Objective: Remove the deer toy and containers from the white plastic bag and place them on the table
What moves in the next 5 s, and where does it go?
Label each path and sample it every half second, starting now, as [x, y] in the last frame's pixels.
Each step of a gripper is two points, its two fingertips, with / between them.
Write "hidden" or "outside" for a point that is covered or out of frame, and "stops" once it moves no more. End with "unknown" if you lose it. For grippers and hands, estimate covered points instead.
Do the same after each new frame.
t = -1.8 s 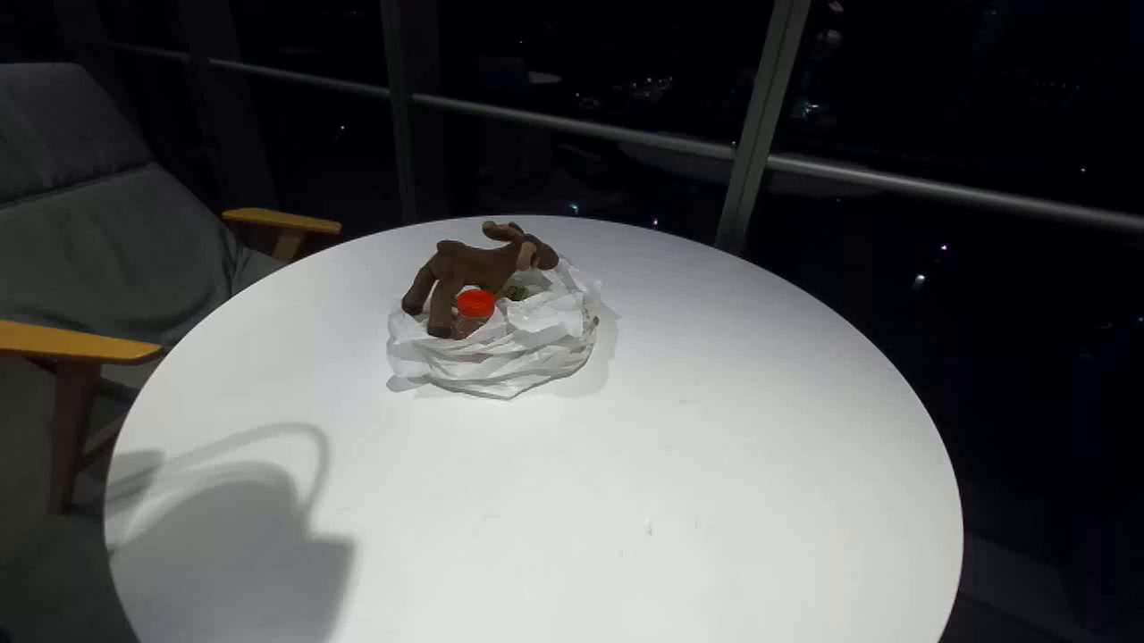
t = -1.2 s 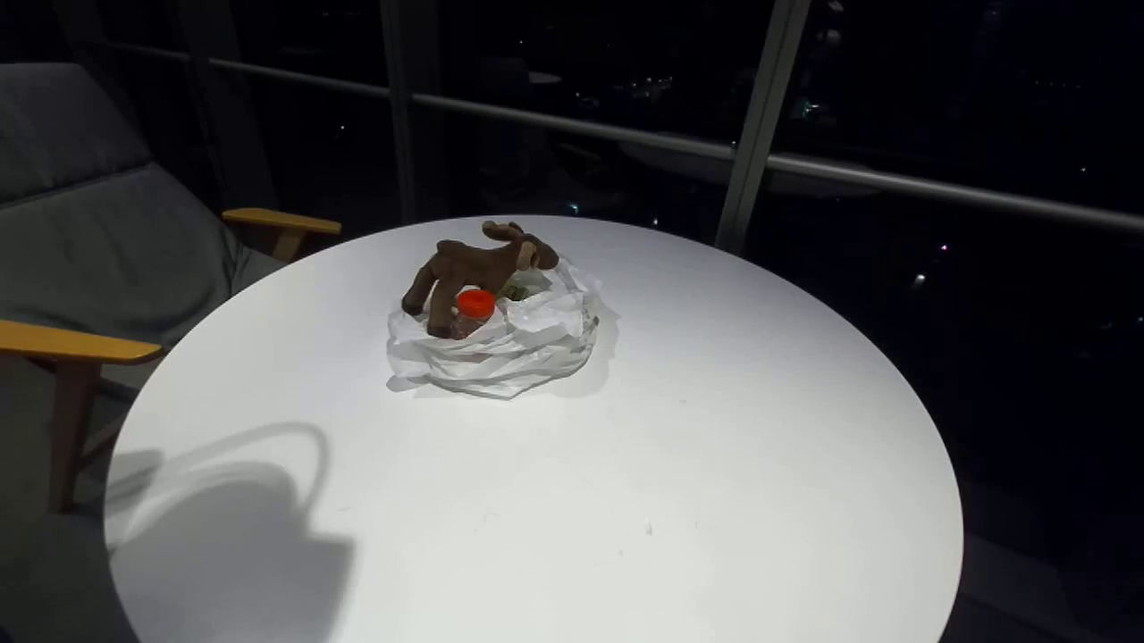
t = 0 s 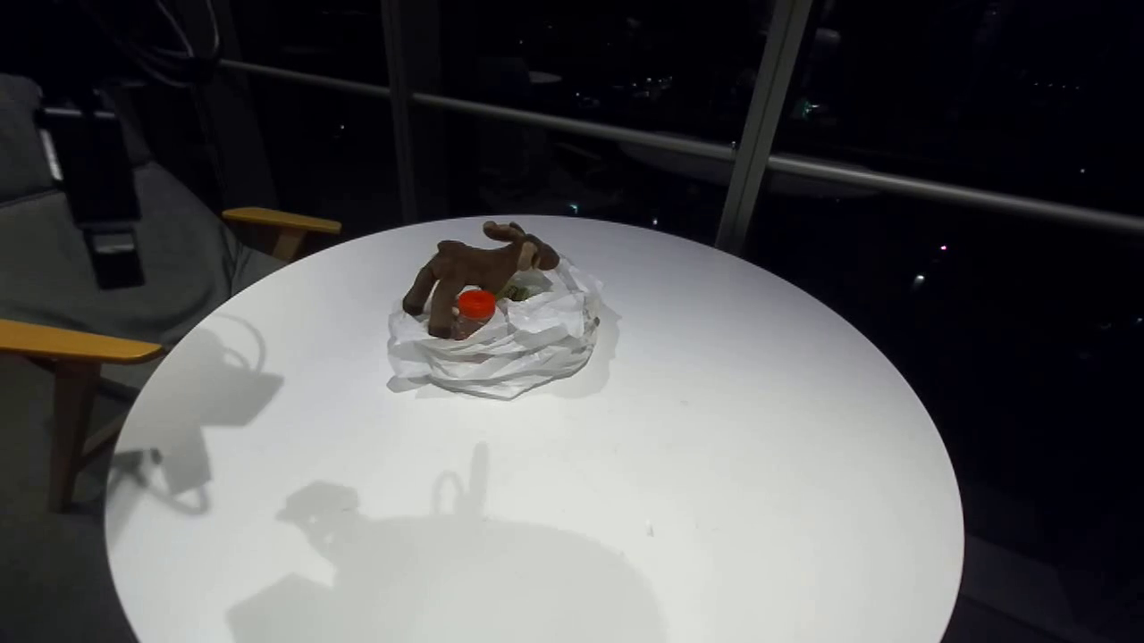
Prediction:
brown plush deer toy: [477, 273] [477, 273] [477, 273] [477, 273] [477, 273] [480, 270] [504, 242] [538, 190] [518, 268] [492, 425] [510, 493]
gripper: [132, 281]/[113, 243] [325, 285]/[291, 257] [379, 259]/[341, 234] [417, 271]/[379, 249] [459, 281]/[421, 263] [454, 274]/[434, 265] [479, 245]/[473, 243] [523, 167]/[516, 167] [469, 262]/[462, 261] [437, 435]/[431, 431] [489, 434]/[464, 416]

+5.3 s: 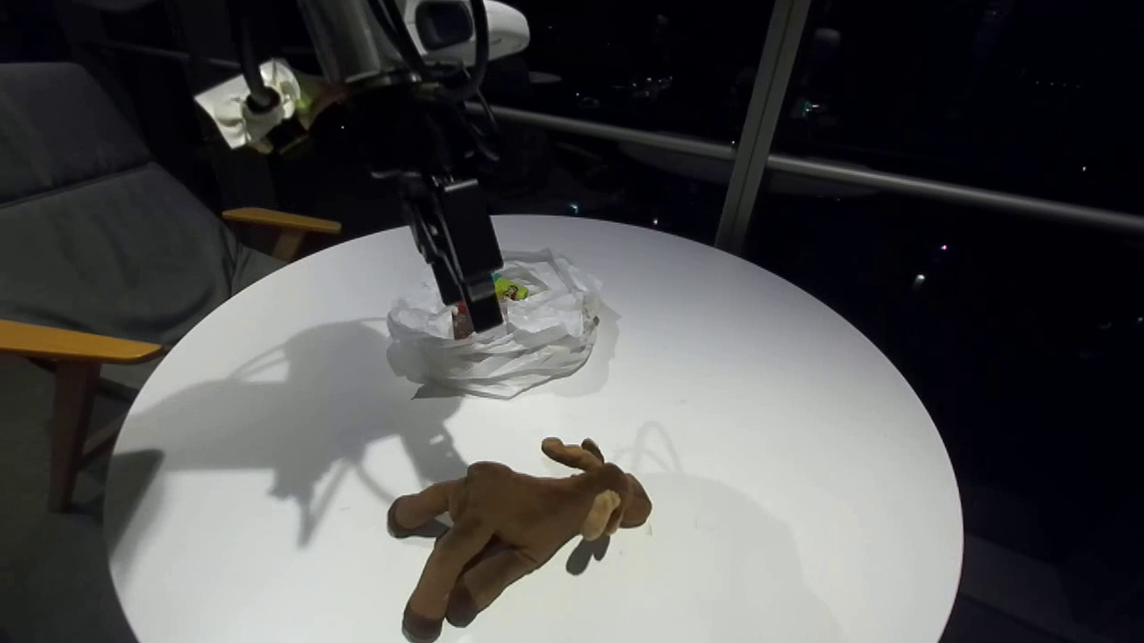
gripper: [491, 324]/[459, 302] [398, 282]/[361, 246] [376, 324]/[354, 281] [410, 316]/[393, 275] [433, 323]/[419, 283] [452, 326]/[441, 286] [463, 321]/[455, 281] [462, 328]/[457, 308] [476, 314]/[467, 290] [478, 315]/[464, 280] [491, 324]/[476, 291]

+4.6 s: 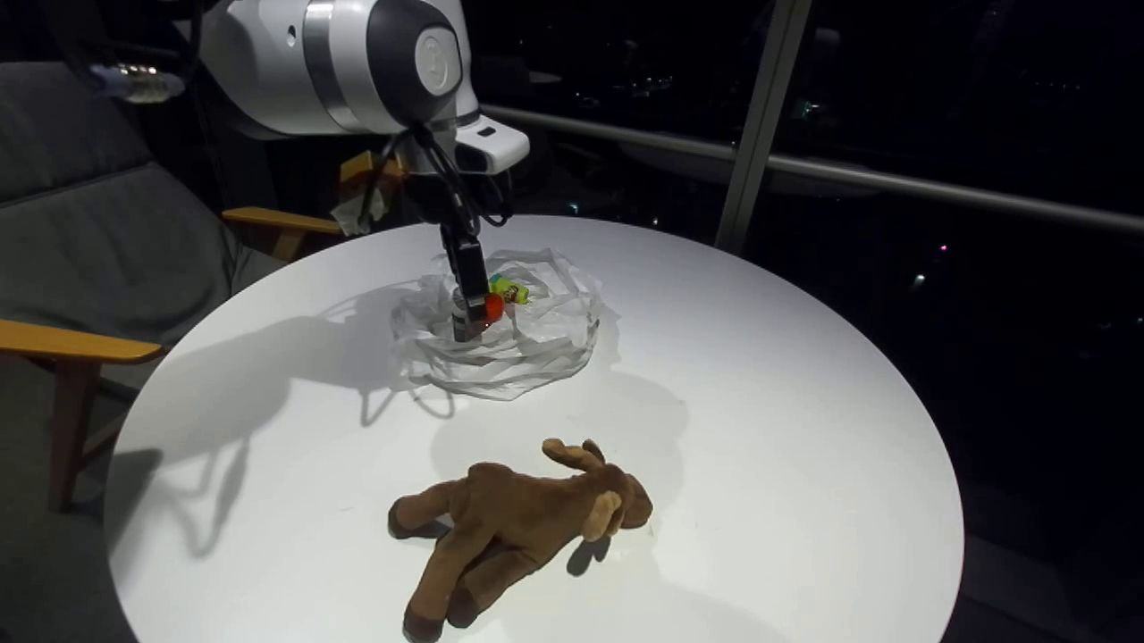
spice jar with red lid: [479, 323] [479, 325] [481, 324] [463, 310] [443, 294] [435, 306] [434, 314] [436, 254] [466, 313] [391, 378] [401, 446]
white plastic bag: [497, 329] [497, 329] [497, 329] [496, 327] [495, 326] [491, 330] [485, 333] [483, 337] stops
gripper: [479, 318]/[465, 283] [494, 323]/[480, 292] [499, 320]/[491, 302] [511, 308]/[502, 289] [466, 286]/[457, 268] [425, 317]/[418, 295] [452, 303]/[447, 278] [451, 228]/[452, 200] [481, 283]/[480, 253] [396, 357]/[400, 327] [390, 424]/[397, 393]

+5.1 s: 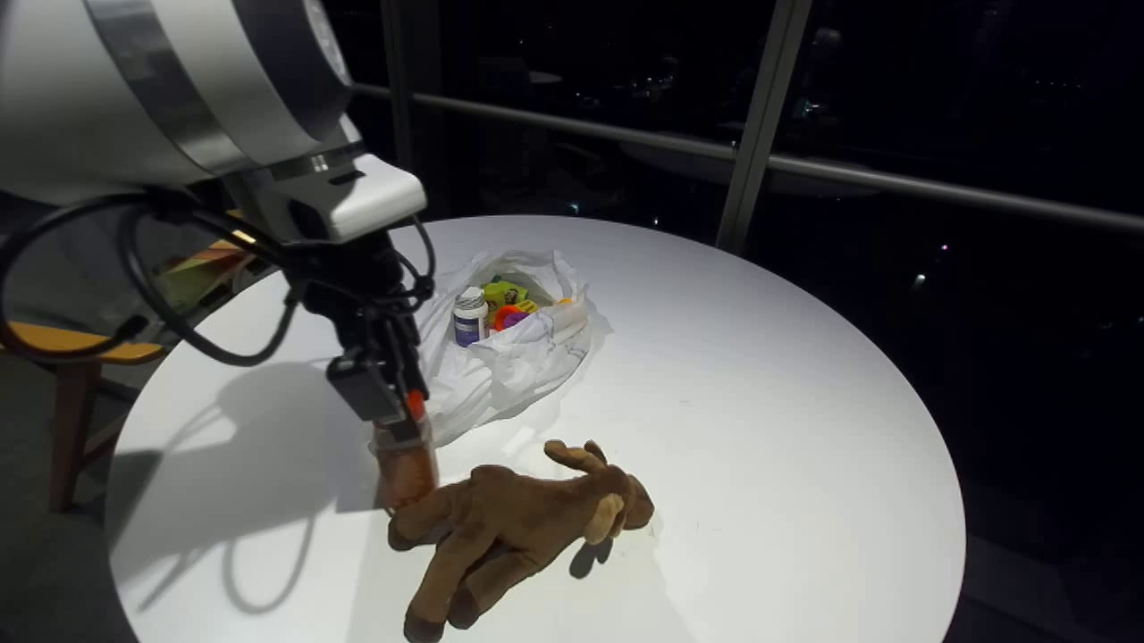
brown plush deer toy: [515, 529] [640, 591] stops
spice jar with red lid: [404, 455] [594, 509] [543, 461] [515, 446] [499, 438] stops
gripper: [409, 432]/[416, 400] [618, 511]/[613, 466] [561, 456]/[560, 416] [538, 422]/[527, 368] [497, 337]/[467, 292] [416, 188]/[362, 158] [412, 184]/[352, 154] [415, 192]/[358, 162] [450, 233]/[408, 208] [485, 280]/[457, 262] [479, 299]/[471, 293]

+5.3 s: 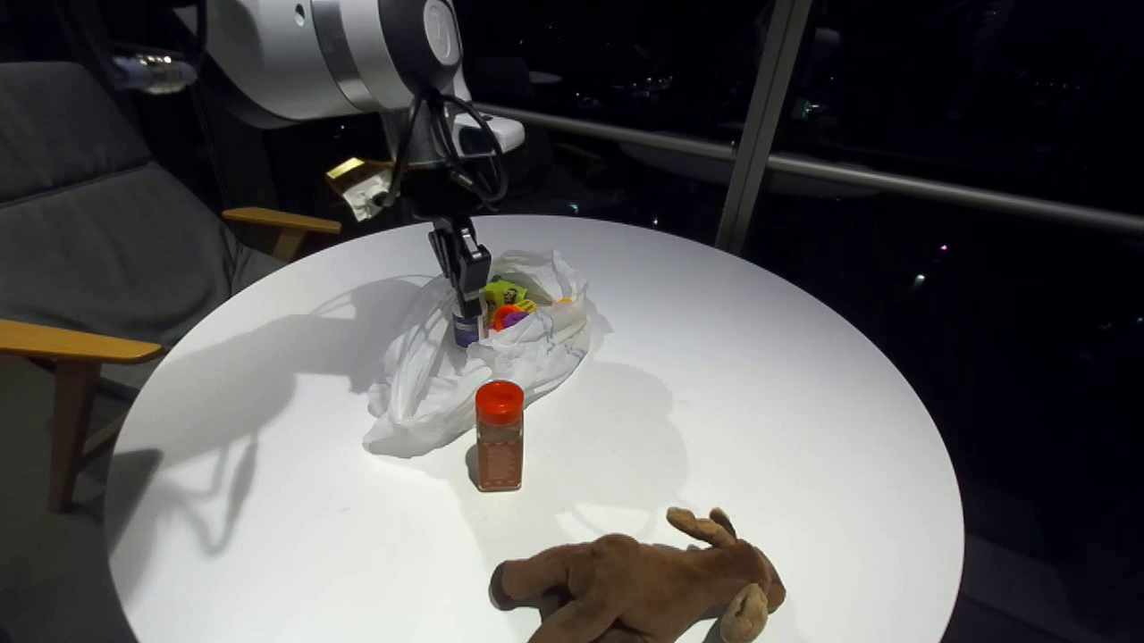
white plastic bag: [475, 348] [477, 343] [478, 337] [479, 331] stops
gripper: [474, 316]/[472, 315] [414, 296]/[412, 294] [382, 318]/[381, 316] [400, 286]/[398, 285] [390, 268]/[388, 267] [374, 263]/[372, 261] [457, 246]/[439, 235] [432, 268]/[392, 248] [452, 289]/[409, 272] [461, 287]/[417, 270] [472, 303]/[430, 284]

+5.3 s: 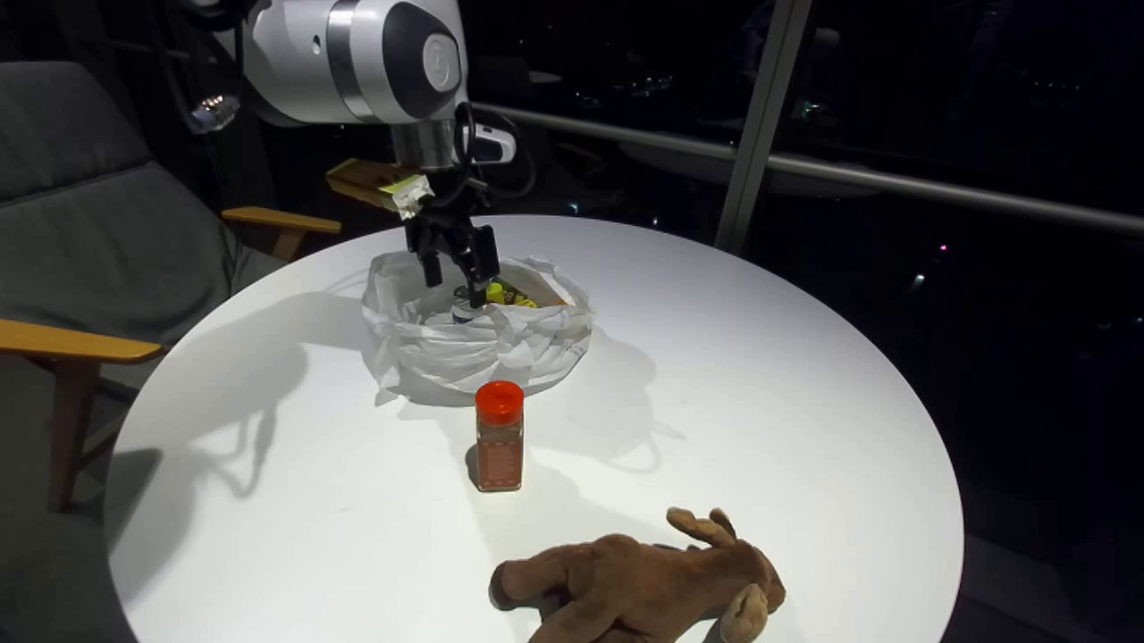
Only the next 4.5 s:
white bottle with purple label: [468, 313] [468, 313] [468, 313] [450, 271] [302, 230] [265, 304] [276, 337] stops
gripper: [479, 305]/[437, 286] [487, 313]/[450, 296] [482, 313]/[461, 303] [462, 260]/[443, 252] [302, 206]/[283, 201] [272, 293]/[252, 288] [284, 321]/[264, 315] [323, 286]/[287, 275] [429, 267]/[389, 256] [505, 305]/[447, 294]

